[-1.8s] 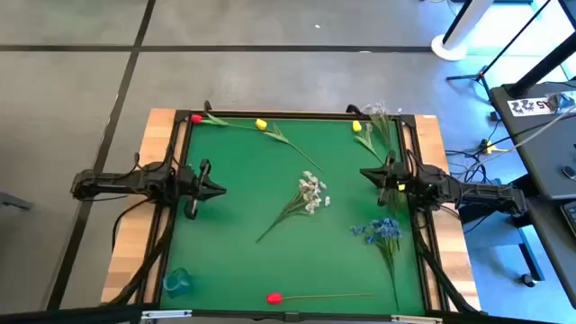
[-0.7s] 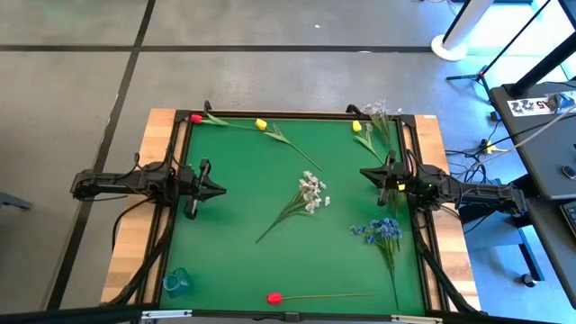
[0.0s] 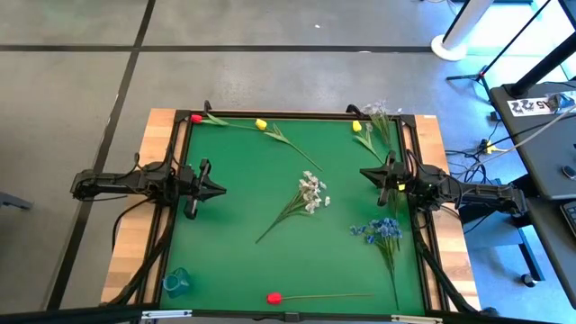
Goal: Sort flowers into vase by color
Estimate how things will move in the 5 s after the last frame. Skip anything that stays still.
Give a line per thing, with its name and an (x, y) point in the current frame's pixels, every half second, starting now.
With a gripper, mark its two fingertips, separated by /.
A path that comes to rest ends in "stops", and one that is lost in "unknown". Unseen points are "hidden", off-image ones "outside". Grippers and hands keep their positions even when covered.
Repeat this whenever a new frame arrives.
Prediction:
blue flower bunch: (383, 245) (383, 245) (383, 245) (383, 245) (383, 245) (383, 245) (382, 245) (382, 245) (340, 210) (281, 200) (254, 219)
robot's left gripper: (226, 192)/(225, 193) (226, 192)/(225, 193) (226, 192)/(225, 193) (226, 192)/(225, 193) (226, 192)/(225, 193) (226, 191)/(225, 193) (226, 191)/(225, 193) (224, 189)/(223, 190) (218, 190)/(217, 191) (206, 223)/(205, 224) (226, 227)/(222, 232)
robot's right gripper: (360, 171)/(360, 171) (360, 171)/(360, 171) (364, 163)/(364, 162) (352, 177)/(352, 176) (331, 210)/(336, 201) (376, 250)/(387, 243) (382, 257)/(397, 251) (380, 250)/(387, 248) (339, 211)/(340, 211) (270, 207)/(270, 206) (244, 229)/(244, 228)

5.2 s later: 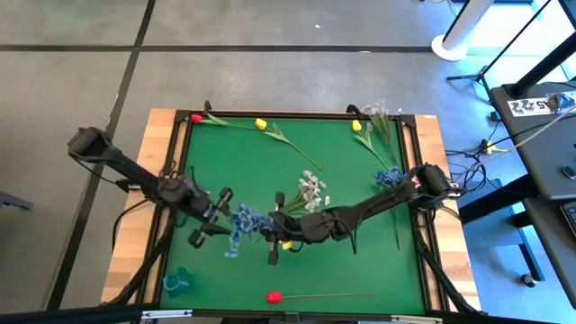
blue flower bunch: (250, 228) (249, 229) (244, 233) (185, 234) (151, 252) (133, 283) (150, 279) (156, 272) (151, 268) (163, 264) (176, 264)
teal glass vase: (178, 283) (178, 283) (178, 283) (178, 283) (178, 283) (178, 283) (178, 282) (176, 279) (172, 275) stops
robot's left gripper: (242, 225)/(236, 235) (263, 222)/(259, 233) (257, 226)/(254, 232) (235, 225)/(235, 226) (154, 249)/(152, 249) (155, 290)/(154, 290) (175, 287)/(174, 288) (168, 274)/(164, 276) (159, 272)/(149, 274) (170, 259)/(162, 264) (170, 256)/(163, 261)
robot's right gripper: (244, 225)/(244, 224) (247, 225)/(247, 223) (247, 230)/(247, 225) (262, 252)/(263, 236) (278, 251)/(282, 237) (279, 248)/(283, 235) (279, 248)/(284, 235) (278, 246)/(283, 232) (275, 236)/(280, 223) stops

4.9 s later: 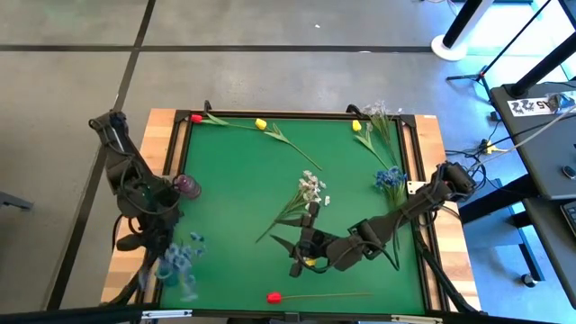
blue flower bunch: (392, 193) (392, 193) (392, 193) (392, 193) (393, 195) (371, 203) (314, 217) (261, 226) (253, 225) (233, 232) (188, 235)
robot's left gripper: (170, 254)/(163, 259) (167, 255)/(161, 260) (194, 217)/(189, 225) (231, 209)/(229, 218) (238, 212)/(237, 221) (237, 221)/(235, 230) (238, 231)/(233, 240) (257, 222)/(251, 238) (262, 218)/(257, 232) (254, 235)/(254, 237) (187, 248)/(186, 249)
robot's right gripper: (270, 234)/(275, 221) (271, 235)/(275, 222) (279, 214)/(284, 203) (359, 184)/(367, 178) (391, 199)/(399, 195) (382, 189)/(383, 189) (301, 188)/(301, 187) (253, 223)/(253, 223) (248, 225)/(248, 223) (247, 236)/(248, 230) (263, 282)/(262, 257)

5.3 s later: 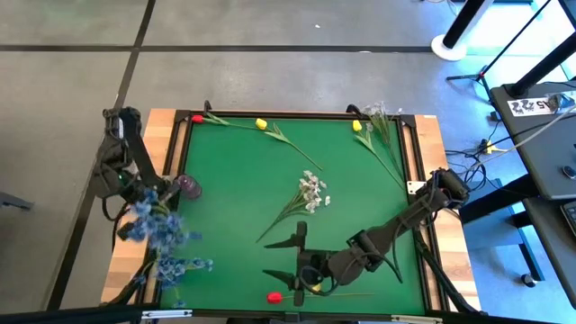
blue flower bunch: (170, 267) (170, 268) (171, 268) (172, 267) (172, 266) (172, 265) (170, 268) (162, 271) (159, 274) (161, 271) (162, 269)
blue flower bunch: (160, 228) (151, 233) (138, 255) (130, 272) (131, 279) (140, 274) (145, 265) (148, 266) (151, 268) (152, 266) (156, 264)
teal glass vase: (172, 273) (172, 273) (172, 273) (172, 273) (172, 273) (172, 273) (172, 273) (172, 273) (172, 273) (176, 269) (183, 265)
robot's left gripper: (177, 231)/(176, 232) (158, 233)/(156, 234) (152, 274)/(150, 274) (154, 282)/(152, 283) (151, 283)/(150, 284) (160, 269)/(151, 274) (158, 263)/(151, 269) (161, 262)/(154, 268) (166, 267)/(166, 267) (172, 263)/(172, 264) (182, 259)/(181, 260)
robot's right gripper: (262, 269)/(264, 246) (260, 260)/(264, 238) (260, 258)/(264, 237) (262, 255)/(266, 234) stops

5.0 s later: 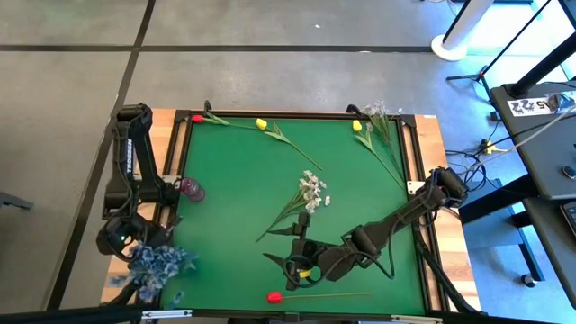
blue flower bunch: (162, 269) (168, 266) (174, 263) (171, 260) stops
blue flower bunch: (156, 264) (167, 258) (177, 253) (181, 248) (184, 242) (184, 242) (185, 241) (185, 239) (185, 239) (185, 239) (191, 247)
red tulip: (302, 297) (302, 297) (302, 297) (302, 297) (302, 297) (302, 296) (298, 283) (274, 242) (252, 228) (229, 213) (223, 216)
teal glass vase: (183, 265) (193, 263) (202, 262) stops
robot's left gripper: (182, 259)/(181, 260) (195, 254)/(194, 256) (190, 248)/(185, 255) (185, 216)/(182, 222) (190, 183)/(188, 188) (189, 175)/(188, 180) (189, 175)/(187, 180) (190, 177)/(189, 182) (189, 178)/(187, 183) (192, 193)/(187, 206) (230, 211)/(226, 224)
robot's right gripper: (263, 253)/(268, 232) (263, 253)/(268, 232) (263, 249)/(268, 229) (269, 273)/(269, 253) (298, 294)/(300, 278) (310, 304)/(312, 290) (311, 288)/(311, 287) (280, 245)/(280, 245) (238, 221)/(238, 221) (228, 213)/(228, 213) (228, 220)/(228, 220)

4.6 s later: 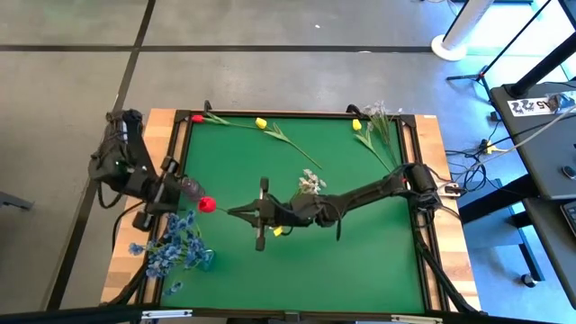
blue flower bunch: (185, 239) (193, 249) (194, 246) (194, 243) (193, 241) (193, 241) (193, 241) (191, 243) (195, 240) stops
red tulip: (225, 211) (222, 218) (225, 214) (225, 203) (206, 168) (184, 156) (187, 201) (197, 223) (201, 238) (199, 252) (198, 265)
robot's left gripper: (192, 198)/(187, 212) (234, 214)/(230, 227) (229, 209)/(224, 222) (230, 210)/(230, 211) (205, 159)/(205, 159) (169, 155)/(169, 155) (193, 215)/(193, 215) (196, 231)/(196, 232) (200, 242)/(200, 242) (195, 252)/(193, 255) (190, 193)/(186, 204)
robot's right gripper: (228, 211)/(228, 211) (229, 216)/(229, 216) (231, 214)/(231, 214) (231, 208)/(232, 205) (232, 224)/(237, 206) (238, 228)/(243, 212) (240, 224)/(245, 209) (241, 226)/(246, 211) (242, 226)/(247, 211) (242, 226)/(247, 212) (253, 222)/(259, 208)

